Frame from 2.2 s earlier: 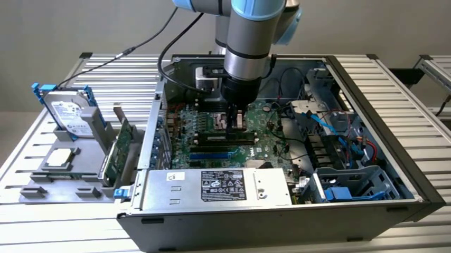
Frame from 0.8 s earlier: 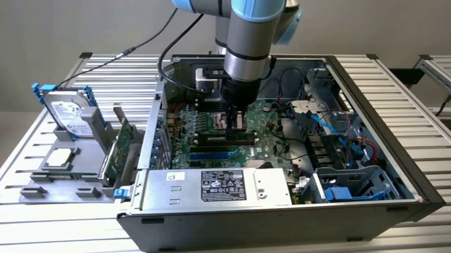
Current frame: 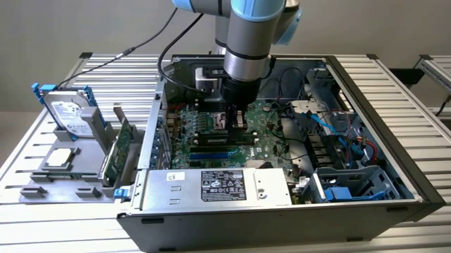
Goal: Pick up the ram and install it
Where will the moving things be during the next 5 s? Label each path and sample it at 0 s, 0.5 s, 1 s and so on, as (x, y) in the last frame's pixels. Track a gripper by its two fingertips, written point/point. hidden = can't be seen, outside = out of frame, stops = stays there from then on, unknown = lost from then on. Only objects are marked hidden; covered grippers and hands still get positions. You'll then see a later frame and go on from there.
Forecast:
gripper: (228, 130)/(230, 142) (228, 126)/(230, 139) (228, 125)/(230, 137) (229, 128)/(230, 135) (229, 131)/(229, 131) (229, 131)/(229, 131) (229, 131)/(229, 131) (229, 131)/(229, 132) (229, 133)/(229, 133) (228, 135)/(228, 135) (228, 137)/(228, 137)

